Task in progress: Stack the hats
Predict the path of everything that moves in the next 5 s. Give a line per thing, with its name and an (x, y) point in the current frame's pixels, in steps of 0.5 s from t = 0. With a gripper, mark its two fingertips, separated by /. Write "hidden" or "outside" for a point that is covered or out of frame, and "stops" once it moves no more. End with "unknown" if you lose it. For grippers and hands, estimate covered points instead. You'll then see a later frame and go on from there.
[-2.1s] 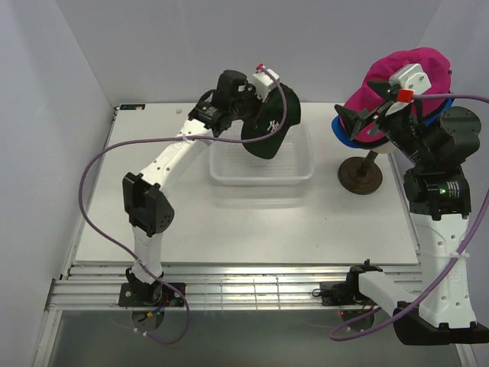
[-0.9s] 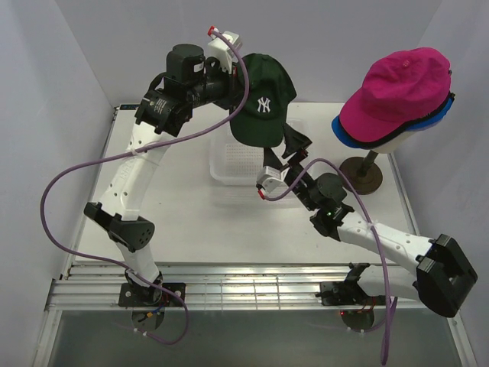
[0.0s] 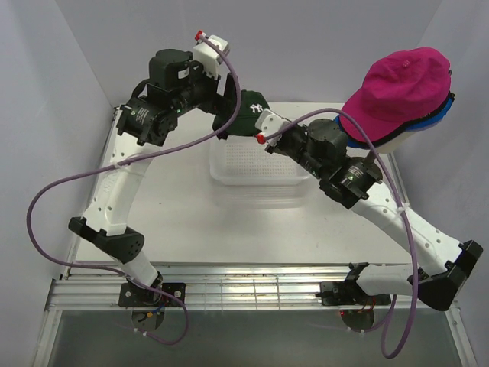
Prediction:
dark green baseball cap: (244, 114) (254, 145) (248, 151) (244, 166) (241, 170) (243, 163) (261, 108) (329, 32) (436, 9) (426, 45) (420, 60)
robot's left gripper: (211, 84)/(237, 98) (206, 87)/(222, 110) (236, 124)/(242, 153) (253, 135)/(253, 135) (231, 137)/(231, 137) (230, 133)/(230, 133) (214, 121)/(234, 145) (206, 127)/(227, 153) (209, 130)/(229, 157) (212, 131)/(232, 157) (215, 130)/(234, 156)
robot's right gripper: (269, 122)/(269, 121) (273, 134)/(274, 134) (267, 138)/(267, 138) (258, 155)/(270, 133) (271, 158)/(287, 133) (265, 140)/(266, 139) (274, 90)/(274, 90) (328, 6)/(329, 6) (409, 6)/(409, 6) (395, 52)/(395, 52) (395, 77)/(395, 76)

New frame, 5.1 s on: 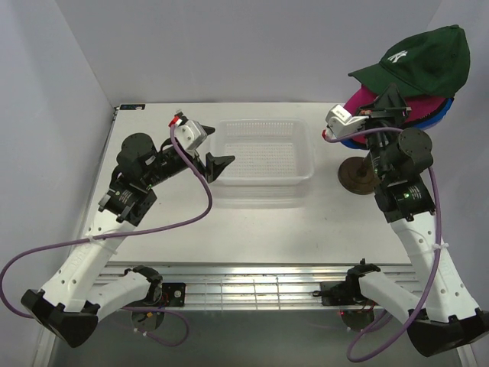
dark green baseball cap: (419, 64) (408, 73) (405, 81) (402, 84) (400, 85) (399, 85) (399, 85) (396, 88) (393, 92) stops
robot's left gripper: (215, 130)/(234, 156) (223, 130)/(241, 155) (244, 113)/(259, 139) (250, 107)/(265, 134) (248, 110)/(263, 137) (231, 115)/(248, 144) (232, 118)/(248, 146) stops
robot's right gripper: (389, 84)/(389, 84) (377, 99)/(377, 99) (375, 110)/(376, 108) (360, 136)/(375, 114) (336, 139)/(358, 114) (345, 90)/(345, 90) (359, 116)/(359, 116) (356, 100)/(356, 100) (429, 64)/(429, 64) (432, 94)/(432, 94) (440, 96)/(444, 97)

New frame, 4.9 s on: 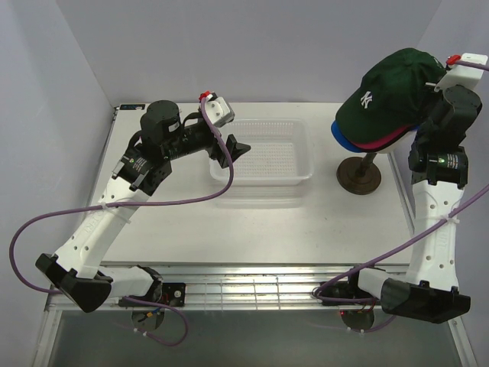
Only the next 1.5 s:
robot's left gripper: (234, 119)/(250, 146) (216, 126)/(236, 149) (167, 181)/(191, 194) (152, 189)/(178, 196)
robot's right gripper: (440, 96)/(441, 96) (418, 105)/(461, 110) (332, 191)/(359, 180) (339, 199)/(365, 197)

